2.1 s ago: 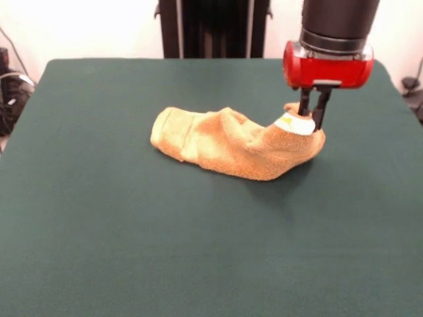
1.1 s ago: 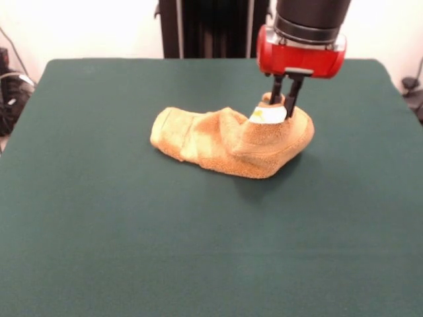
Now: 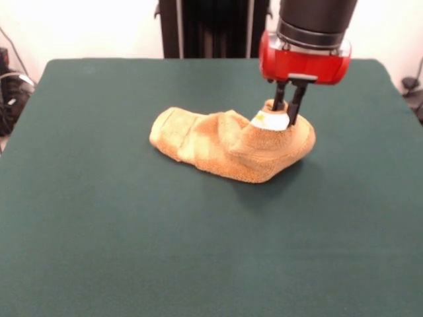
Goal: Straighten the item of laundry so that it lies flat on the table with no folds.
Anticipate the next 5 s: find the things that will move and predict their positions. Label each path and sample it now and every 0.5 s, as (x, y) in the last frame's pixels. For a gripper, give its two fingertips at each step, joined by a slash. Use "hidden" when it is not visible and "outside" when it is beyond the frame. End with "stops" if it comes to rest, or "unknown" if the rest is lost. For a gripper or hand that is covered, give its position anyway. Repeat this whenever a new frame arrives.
orange towel: (234, 142) (236, 147) (237, 149) (241, 150) (245, 151) (248, 156) (254, 165) stops
gripper: (284, 124)/(284, 124) (297, 136)/(297, 136) (307, 143)/(307, 143) (316, 146)/(305, 145) (330, 149)/(300, 146) (327, 142)/(296, 139) (320, 116)/(290, 111) (339, 96)/(306, 90) (340, 93)/(304, 87) (320, 106)/(283, 98) (314, 110)/(277, 103)

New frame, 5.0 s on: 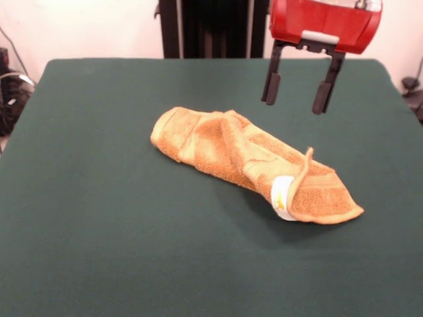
gripper: (314, 110)/(277, 103) (313, 111)/(276, 103) (316, 114)/(280, 107) (316, 124)/(282, 117) (312, 136)/(279, 129) (311, 138)/(279, 131) (314, 137)/(281, 131) (318, 138)/(286, 132) (320, 149)/(289, 143) (309, 160)/(281, 154) (305, 164)/(277, 159)

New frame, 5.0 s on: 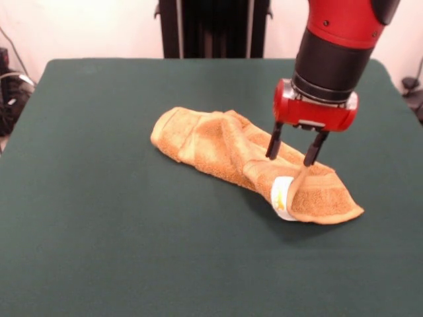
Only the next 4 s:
gripper: (305, 163)/(278, 158) (305, 164)/(277, 159) (305, 164)/(277, 159) (305, 141)/(277, 136) (314, 128)/(284, 122) (327, 128)/(297, 124) (334, 131)/(305, 128) (335, 140)/(307, 138) (323, 151)/(296, 148)

